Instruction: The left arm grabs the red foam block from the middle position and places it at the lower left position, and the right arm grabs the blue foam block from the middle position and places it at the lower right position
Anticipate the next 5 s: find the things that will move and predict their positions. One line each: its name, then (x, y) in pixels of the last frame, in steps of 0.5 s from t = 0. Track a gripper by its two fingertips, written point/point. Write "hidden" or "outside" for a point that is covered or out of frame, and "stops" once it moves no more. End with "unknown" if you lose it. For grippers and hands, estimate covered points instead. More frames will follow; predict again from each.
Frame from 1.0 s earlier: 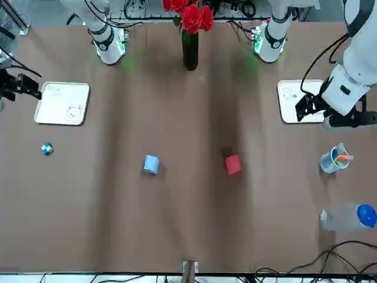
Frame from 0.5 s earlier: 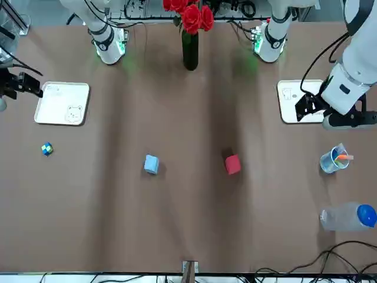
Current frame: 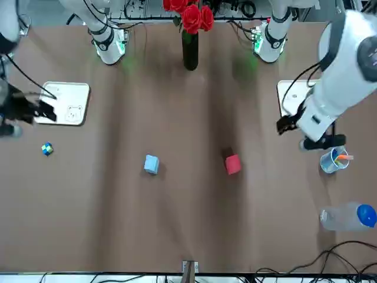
red foam block: (233, 165) (233, 165) (233, 165) hidden hidden hidden hidden (278, 149) (302, 129) (319, 112) (321, 107)
blue foam block: (151, 164) (151, 164) (151, 164) (151, 164) (152, 165) (152, 165) (152, 165) (151, 167) (128, 173) (79, 166) (44, 155)
left gripper: (56, 120)/(54, 110) (107, 155)/(107, 145) (148, 168)/(148, 160) (155, 169)/(156, 162) (156, 170)/(157, 162) (157, 170)/(159, 163) (158, 169)/(160, 163) (156, 171)/(158, 165) (132, 177)/(135, 171) (82, 171)/(84, 164) (45, 161)/(47, 153)
right gripper: (279, 134)/(277, 123) (244, 152)/(242, 143) (229, 166)/(227, 157) (224, 169)/(222, 160) (224, 170)/(223, 161) (224, 170)/(223, 162) (232, 169)/(230, 162) (265, 159)/(262, 151) (296, 136)/(294, 128) (315, 117)/(314, 110) (320, 112)/(319, 105)

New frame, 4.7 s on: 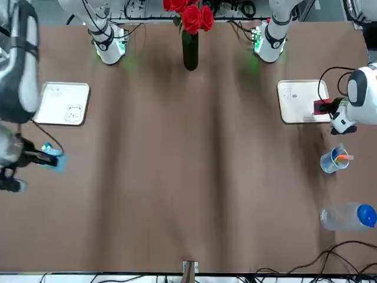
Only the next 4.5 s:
red foam block: (323, 107) (320, 106) (318, 105) stops
blue foam block: (54, 160) (37, 153) (20, 145) (4, 138) (29, 121) (44, 106) (51, 99) (54, 97) stops
left gripper: (56, 166)/(58, 157) (38, 157)/(39, 149) (21, 149)/(21, 141) (4, 140)/(3, 133) (29, 123)/(28, 116) (45, 107)/(43, 101) (50, 100)/(48, 92) (49, 98)/(46, 89) (34, 109)/(32, 101) (21, 121)/(19, 115)
right gripper: (320, 112)/(319, 105) (320, 112)/(319, 105) (320, 111)/(320, 105) (320, 111)/(320, 106) (324, 128)/(324, 121) (321, 129)/(320, 119) (313, 120)/(311, 108) (312, 115)/(311, 102) (311, 113)/(310, 100) (310, 114)/(308, 101)

